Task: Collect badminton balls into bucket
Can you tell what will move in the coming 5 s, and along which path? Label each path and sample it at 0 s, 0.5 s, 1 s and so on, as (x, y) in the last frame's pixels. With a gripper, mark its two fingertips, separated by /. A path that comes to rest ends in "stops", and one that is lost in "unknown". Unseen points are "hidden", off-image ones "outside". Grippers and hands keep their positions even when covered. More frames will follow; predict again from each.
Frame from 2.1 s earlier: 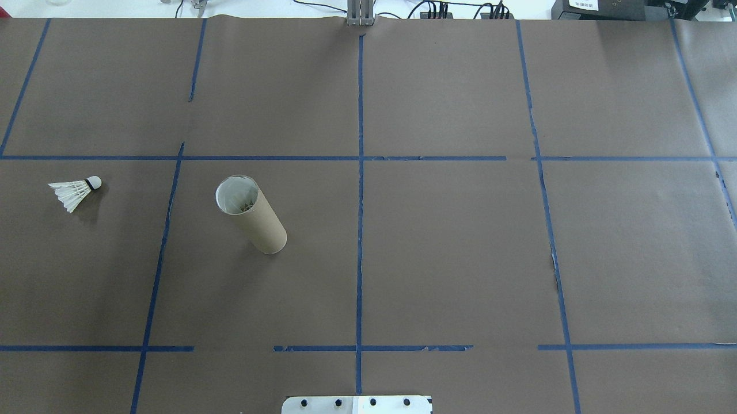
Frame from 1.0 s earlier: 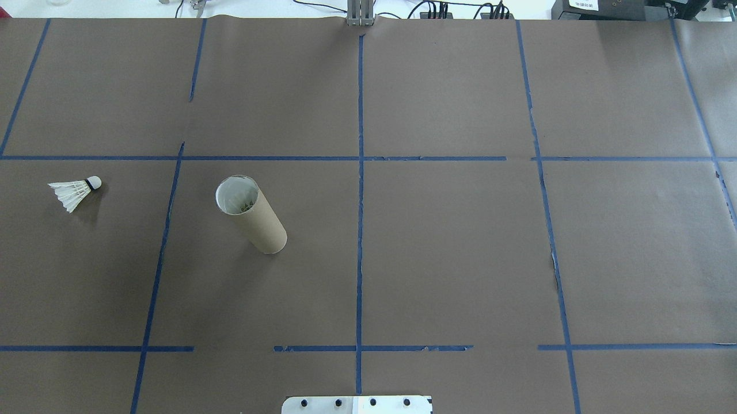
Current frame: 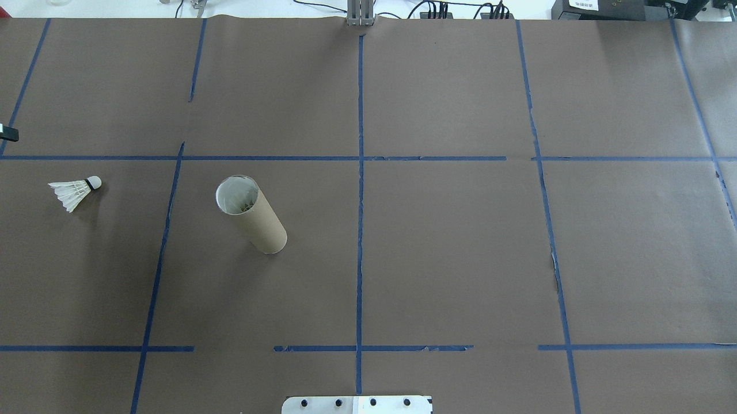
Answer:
white feather shuttlecock: (75, 192) (75, 192) (75, 192) (75, 192) (75, 192) (75, 192) (75, 192) (76, 192) (79, 194) (84, 189) (87, 171)
black robot gripper: (17, 136)/(0, 156) (30, 149)/(1, 168) (33, 158)/(4, 176) (40, 164)/(14, 186) (67, 172)/(43, 196) (78, 176)/(56, 198) (83, 180)/(63, 197) (84, 183)/(69, 194) (83, 188)/(78, 192) (86, 181)/(82, 186) (87, 163)/(84, 169)

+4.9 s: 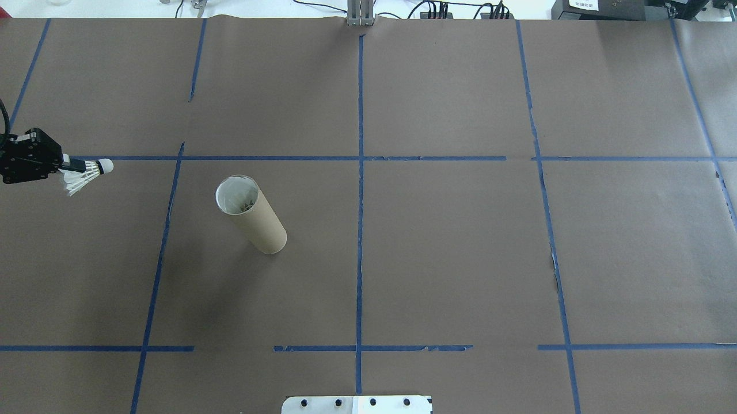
white feather shuttlecock: (85, 174) (103, 149) (123, 124) (134, 97) (135, 96) (165, 145) (183, 172) (222, 185) hidden hidden (242, 194)
black robot gripper: (85, 166)/(82, 171) (104, 140)/(101, 145) (126, 114)/(122, 121) (141, 85)/(136, 92) (148, 86)/(143, 93) (185, 137)/(178, 142) (204, 167)/(197, 170) (237, 180)/(230, 183) (245, 181)/(238, 184) (249, 183)/(242, 186) (253, 191)/(245, 193)

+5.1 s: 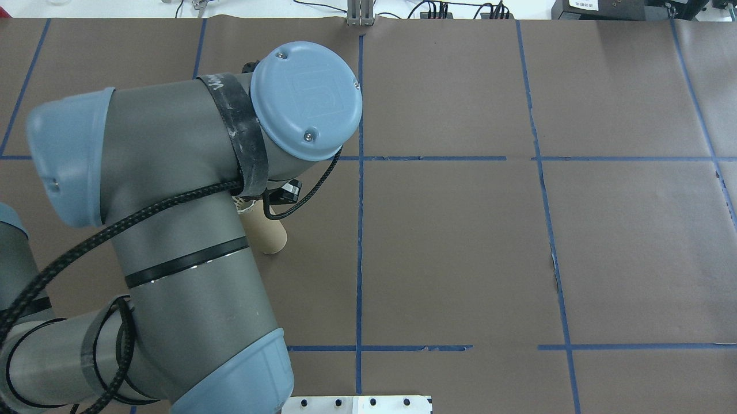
black robot gripper: (253, 192)/(245, 194) (258, 180)/(238, 180) (237, 120)/(226, 118) (141, 75)/(133, 80) (82, 83)/(76, 91) (42, 86)/(36, 94) outside outside outside outside outside

